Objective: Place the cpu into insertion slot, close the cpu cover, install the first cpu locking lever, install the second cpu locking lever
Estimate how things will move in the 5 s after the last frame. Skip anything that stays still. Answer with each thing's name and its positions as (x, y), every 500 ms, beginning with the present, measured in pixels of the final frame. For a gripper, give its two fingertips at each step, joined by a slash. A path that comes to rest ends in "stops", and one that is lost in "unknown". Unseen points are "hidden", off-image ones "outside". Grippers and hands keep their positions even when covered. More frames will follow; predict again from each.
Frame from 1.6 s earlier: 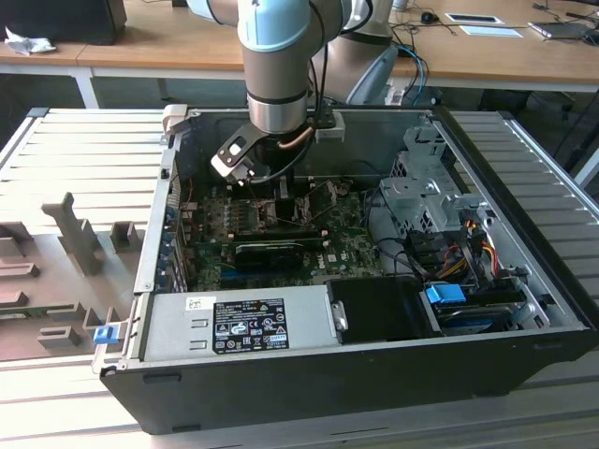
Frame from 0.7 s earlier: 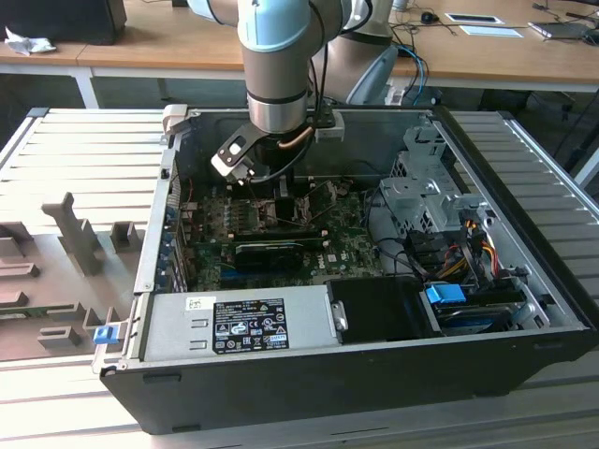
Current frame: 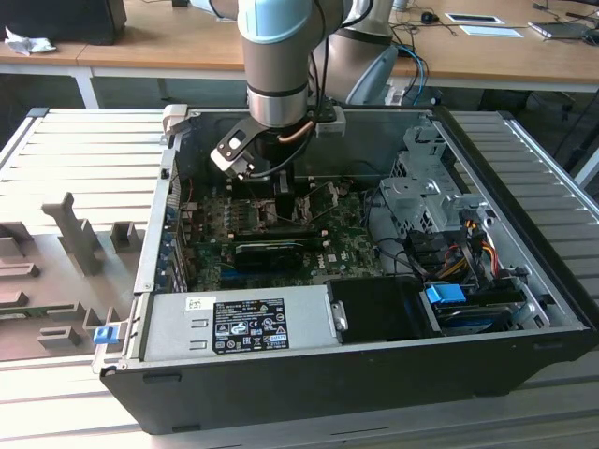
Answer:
gripper: (288, 222)/(286, 201) (287, 215)/(287, 207) (287, 209)/(287, 208) (287, 206)/(287, 206) (296, 206)/(296, 206) (296, 201)/(296, 201) (297, 198)/(297, 198) (298, 196)/(298, 196) (298, 192)/(298, 191) (300, 190)/(300, 190) (305, 190)/(305, 190)

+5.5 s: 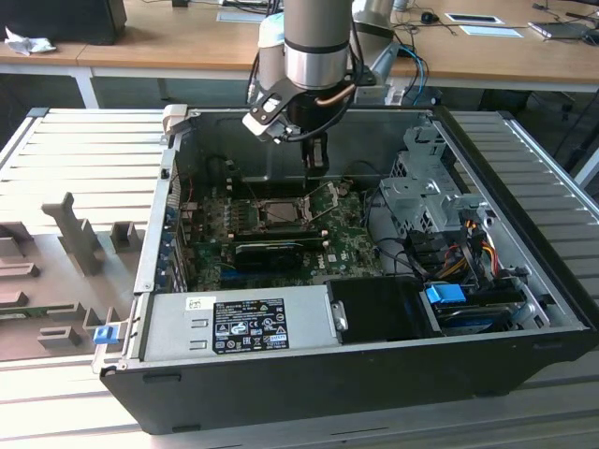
metal CPU cover: (321, 201) (321, 201) (321, 201) (321, 201) (321, 201) (321, 201) (319, 200) (317, 199) (315, 197) (312, 197) (309, 196)
gripper: (315, 190)/(315, 190) (330, 189)/(330, 189) (336, 190)/(335, 189) (339, 190)/(339, 190) (345, 191)/(345, 190) (350, 192)/(349, 192) (349, 196)/(349, 195) (347, 196)/(347, 196) (337, 196)/(337, 196) (329, 196)/(329, 196) (325, 196)/(325, 196)

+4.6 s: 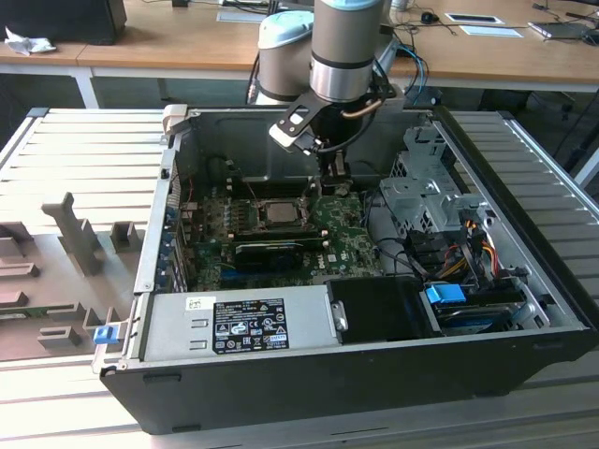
metal CPU cover: (312, 196) (308, 196) (306, 195) (305, 195) (299, 197) (285, 209) stops
gripper: (329, 196)/(329, 196) (324, 196)/(324, 196) (322, 196)/(322, 196) (320, 196)/(320, 196) (314, 197)/(314, 196) (305, 198)/(305, 197) (302, 202)/(302, 202) (299, 205)/(299, 205) (290, 206)/(290, 206) stops

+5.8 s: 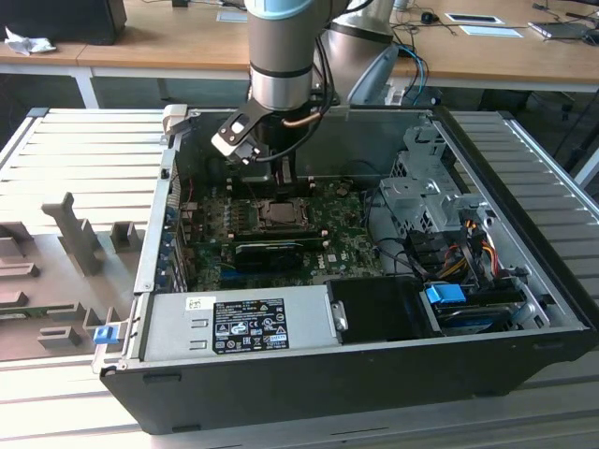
gripper: (285, 201)/(285, 201) (286, 194)/(286, 194) (286, 187)/(286, 187) stops

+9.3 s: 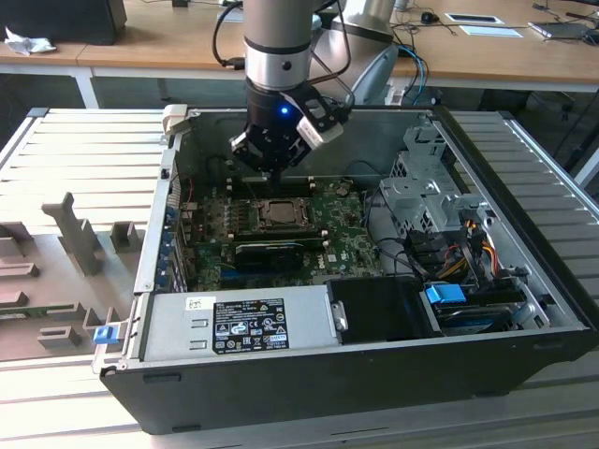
gripper: (278, 190)/(277, 190) (276, 190)/(275, 190) (276, 191)/(276, 191) (275, 190)/(275, 190) (268, 191)/(268, 191) (252, 191)/(251, 191) (239, 190)/(239, 190) (237, 184)/(237, 184) (238, 181)/(237, 181) (247, 180)/(247, 180) (260, 180)/(260, 180)

